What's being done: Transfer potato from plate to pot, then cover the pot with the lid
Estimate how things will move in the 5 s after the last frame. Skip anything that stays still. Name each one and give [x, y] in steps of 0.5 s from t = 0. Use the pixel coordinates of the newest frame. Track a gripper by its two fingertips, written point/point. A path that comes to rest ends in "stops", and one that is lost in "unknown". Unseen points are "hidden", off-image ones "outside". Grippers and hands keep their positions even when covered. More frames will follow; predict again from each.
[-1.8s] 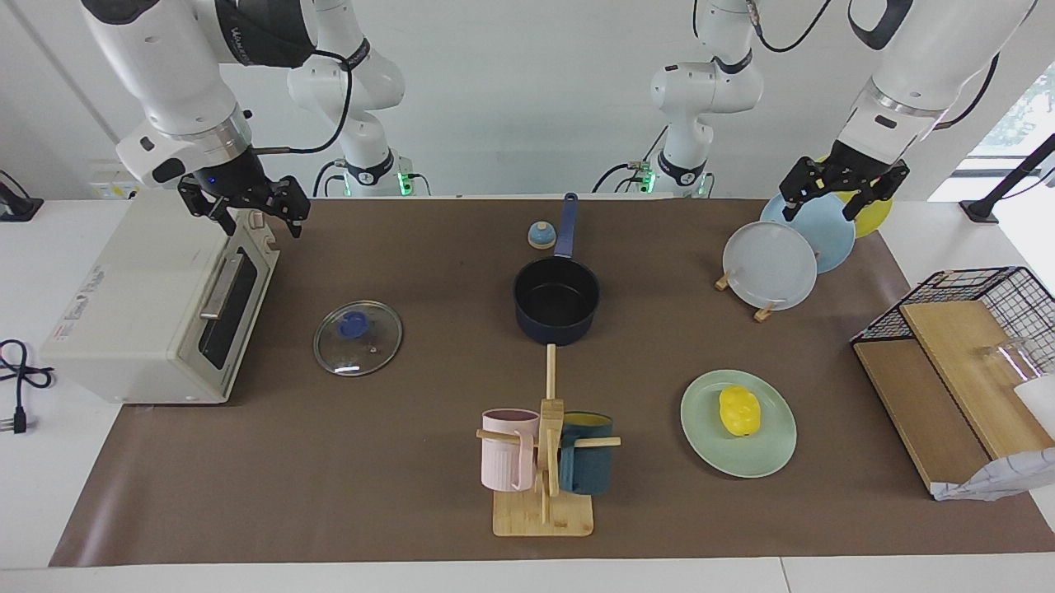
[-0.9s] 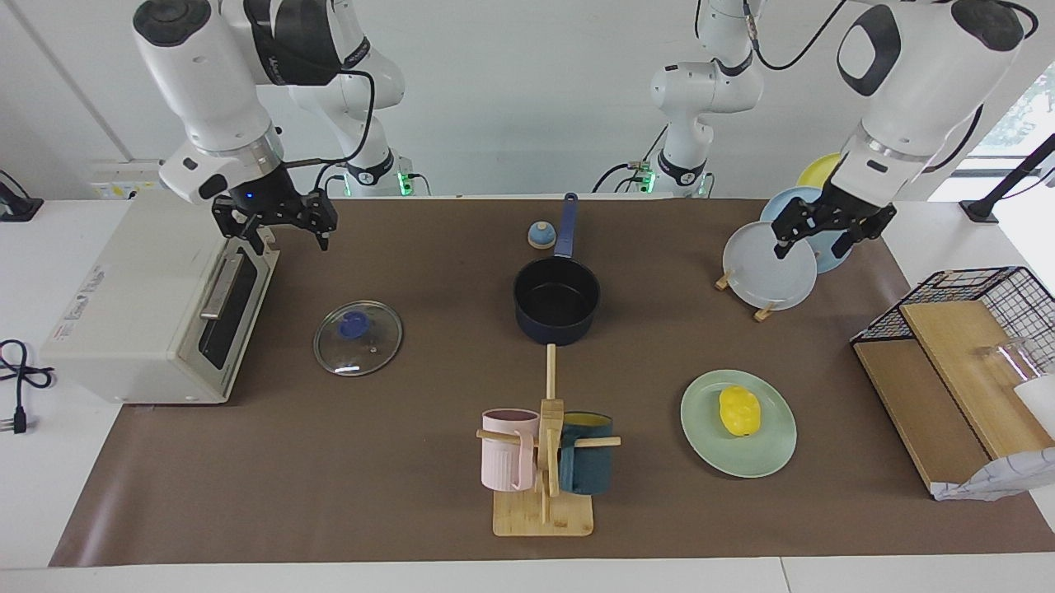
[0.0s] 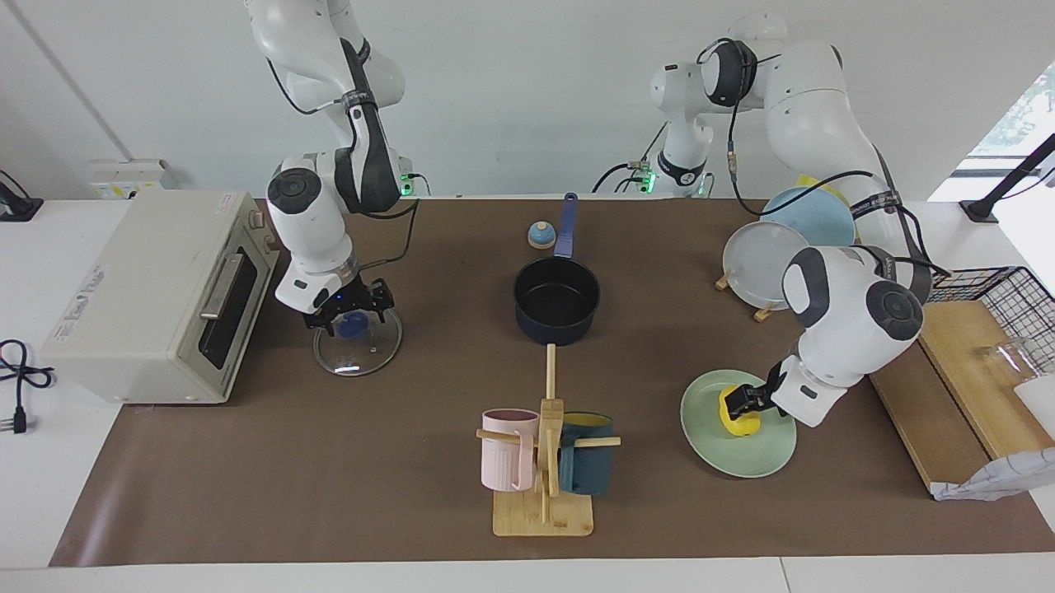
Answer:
yellow potato: [740, 410] [740, 410] [746, 400] [698, 357] [574, 294] [560, 289] [560, 291] [558, 295] stops
glass lid with blue knob: [358, 338] [358, 338] [358, 337] [362, 334] [371, 330] [376, 331] [376, 330] [377, 329] [381, 326] [424, 312] [519, 274]
robot's left gripper: [732, 421]/[778, 417] [727, 426]/[772, 422] [732, 421]/[763, 418] [718, 354]/[752, 352] [558, 303]/[589, 302] [541, 296]/[571, 296] [543, 299]/[571, 299] [535, 307]/[563, 305] [534, 307]/[570, 306] [573, 285]/[620, 280] [748, 237]/[801, 236]
robot's right gripper: [335, 334]/[381, 322] [333, 335]/[378, 323] [335, 335]/[368, 326] [339, 329]/[371, 320] [353, 325]/[385, 314] [357, 327]/[389, 315] [357, 326]/[389, 315] [356, 324]/[389, 312] [360, 324]/[393, 312] [404, 305]/[438, 296] [508, 262]/[541, 257]

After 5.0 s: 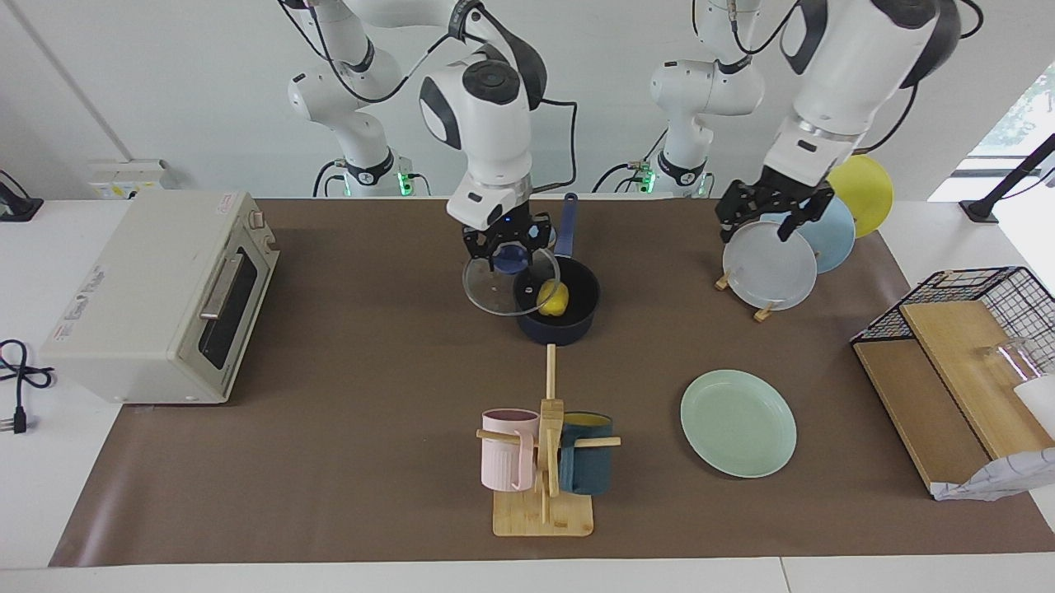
glass lid with blue knob: [511, 277] [566, 266] [567, 281] [560, 291] stops
robot's left gripper: [735, 239]/[788, 237] [778, 233]/[832, 234] [777, 225]/[831, 225] [790, 220]/[845, 220] [796, 220]/[853, 220] [796, 220]/[853, 219] [792, 219]/[847, 216] [790, 217]/[845, 214] [792, 217]/[847, 213] [794, 211]/[849, 208] [799, 195]/[855, 192]
robot's right gripper: [499, 266]/[532, 261] [561, 256]/[592, 254] [550, 276]/[582, 275] [546, 282]/[577, 281] [544, 282]/[575, 281] [544, 281]/[575, 281] [535, 280]/[578, 280] [504, 276]/[554, 276] [348, 240]/[409, 240] [283, 230]/[343, 232] [263, 230]/[321, 232]

